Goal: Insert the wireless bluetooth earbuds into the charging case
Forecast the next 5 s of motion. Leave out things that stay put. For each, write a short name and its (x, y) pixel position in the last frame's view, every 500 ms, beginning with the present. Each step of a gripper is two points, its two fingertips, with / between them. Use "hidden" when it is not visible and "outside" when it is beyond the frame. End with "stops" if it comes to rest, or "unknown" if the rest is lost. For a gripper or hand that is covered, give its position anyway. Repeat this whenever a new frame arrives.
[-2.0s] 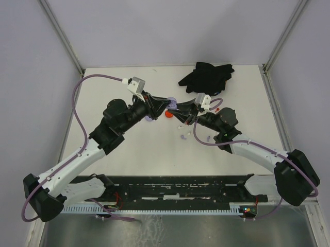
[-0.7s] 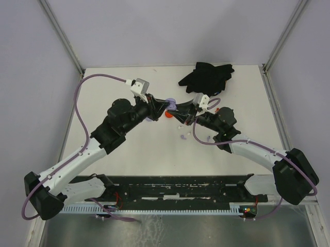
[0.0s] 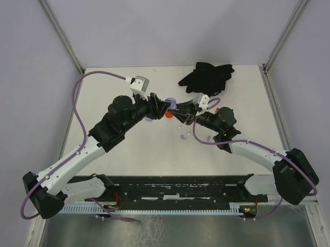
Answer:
purple charging case: (171, 104) (173, 106) (175, 109) (177, 112) (178, 113) (179, 113) (179, 114) (180, 115) stops
purple earbud: hidden (132, 121) (132, 121) (132, 121) (133, 122) (137, 126) (148, 136) hidden (147, 136) stops
robot's left gripper: (161, 99)/(169, 102) (138, 98)/(150, 97) (126, 111)/(136, 109) (127, 120)/(134, 118) (129, 120)/(133, 119) (138, 127)/(140, 127) (144, 134)/(150, 136) (140, 138)/(147, 140) (144, 134)/(150, 135) (146, 136)/(150, 137) (147, 136)/(149, 137)
robot's right gripper: (168, 109)/(170, 106) (171, 111)/(173, 107) (174, 114)/(175, 110) (176, 117)/(177, 114) (177, 118)/(179, 115) (177, 118)/(179, 115) (178, 120)/(180, 116) stops

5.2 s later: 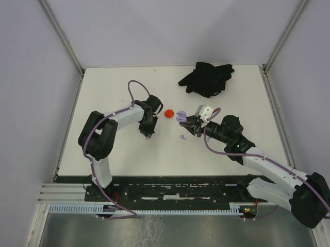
purple charging case: (181, 117) (179, 114) (175, 111) (172, 105) (173, 102) stops
robot's left gripper: (147, 136)/(149, 137) (151, 120)/(153, 120) (161, 102)/(162, 102) (168, 98)/(169, 98) (170, 98)/(172, 98) (171, 98)/(173, 98) (171, 98)/(172, 98) (171, 98)/(172, 98) (170, 99)/(171, 99) (169, 102)/(171, 102) (169, 105)/(173, 104)
robot's right gripper: (180, 122)/(182, 119) (178, 120)/(180, 116) (172, 116)/(174, 113) (170, 111)/(172, 107) (170, 107)/(172, 104) stops

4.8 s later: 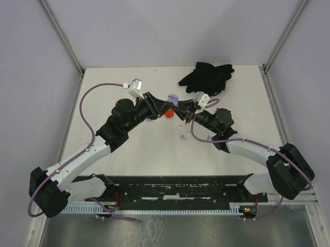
purple charging case: (173, 100) (173, 101) (173, 100) (173, 100) (172, 100) (171, 101) (169, 103) (168, 103) (168, 109) (170, 122) (172, 147)
robot's left gripper: (169, 104)/(172, 103) (167, 104)/(173, 103) (168, 102)/(174, 101) (171, 104)/(177, 104) (173, 104)/(179, 104) (169, 100)/(175, 101) (160, 98)/(166, 99) (166, 101)/(170, 103) (165, 103)/(168, 106) (153, 112)/(159, 114) (136, 126)/(145, 126)
robot's right gripper: (170, 106)/(172, 102) (170, 106)/(172, 103) (170, 106)/(172, 102) (169, 105)/(171, 102) (169, 105)/(171, 102) (168, 107)/(170, 104) (167, 110)/(168, 106) (164, 110)/(165, 107) (164, 113)/(165, 109) (169, 127)/(171, 125) (171, 152)/(173, 151)

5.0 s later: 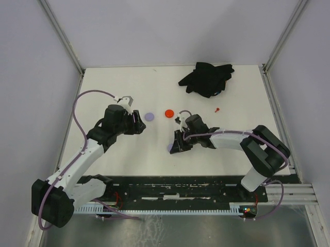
purple charging case: (150, 117) (150, 117) (150, 117) (150, 117) (150, 117) (150, 117) (150, 117) (150, 117) (153, 118) (158, 115) (158, 111)
robot's left gripper: (136, 126)/(145, 126) (129, 126)/(140, 126) (119, 124)/(135, 122) (119, 126)/(136, 124) (133, 119)/(149, 117) (140, 113)/(153, 118) (143, 111)/(151, 118) (145, 114)/(151, 120) (148, 119)/(153, 124) (155, 113)/(161, 119) (156, 108)/(162, 115)
robot's right gripper: (171, 152)/(173, 152) (169, 153)/(173, 153) (177, 146)/(192, 143) (194, 124)/(212, 122) (197, 122)/(215, 118) (195, 127)/(213, 122) (195, 128)/(212, 122) (194, 129)/(211, 123) (191, 130)/(208, 124) (178, 122)/(191, 118) (166, 116)/(176, 113)

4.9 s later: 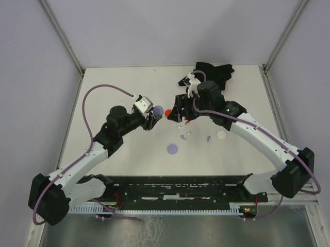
purple charging case: (158, 111) (161, 112) (161, 113) (162, 116) (163, 120) (164, 123) stops
robot's left gripper: (155, 109)/(162, 116) (159, 110)/(165, 118) (159, 111)/(165, 118) (156, 111)/(163, 122) (159, 118)/(162, 128) (162, 121)/(162, 127) (164, 123)/(164, 129) stops
robot's right gripper: (168, 117)/(179, 114) (161, 113)/(169, 111) (163, 112)/(164, 111) (163, 114)/(164, 114) (165, 119)/(166, 118) (165, 121)/(165, 120) (165, 122)/(166, 120) (165, 121)/(166, 119) (164, 121)/(167, 113) (164, 123)/(167, 113) (165, 120)/(169, 110)

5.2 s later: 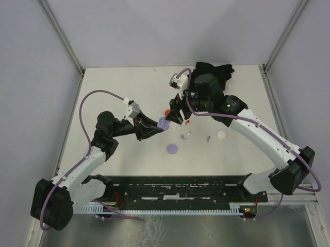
purple charging case: (163, 124) (159, 120) (154, 115) (155, 114) (155, 115) (155, 115) (157, 112) (161, 110) (161, 108) stops
purple earbud: (208, 138) (208, 138) (208, 138) (208, 138) (208, 138) (204, 132) (191, 116) (174, 106) hidden hidden hidden
robot's left gripper: (162, 126)/(163, 129) (157, 122)/(159, 125) (153, 118)/(155, 120) (153, 117)/(156, 120) (154, 117)/(156, 120) (154, 118)/(156, 121) (156, 114)/(158, 117) (161, 111)/(163, 114) (161, 107)/(163, 111) stops
robot's right gripper: (166, 118)/(172, 108) (178, 118)/(189, 111) (201, 135)/(213, 132) (206, 137)/(213, 136) (207, 138)/(209, 138) (206, 133)/(207, 133) (188, 111)/(189, 111) (174, 100)/(176, 100) (164, 104)/(165, 103) stops

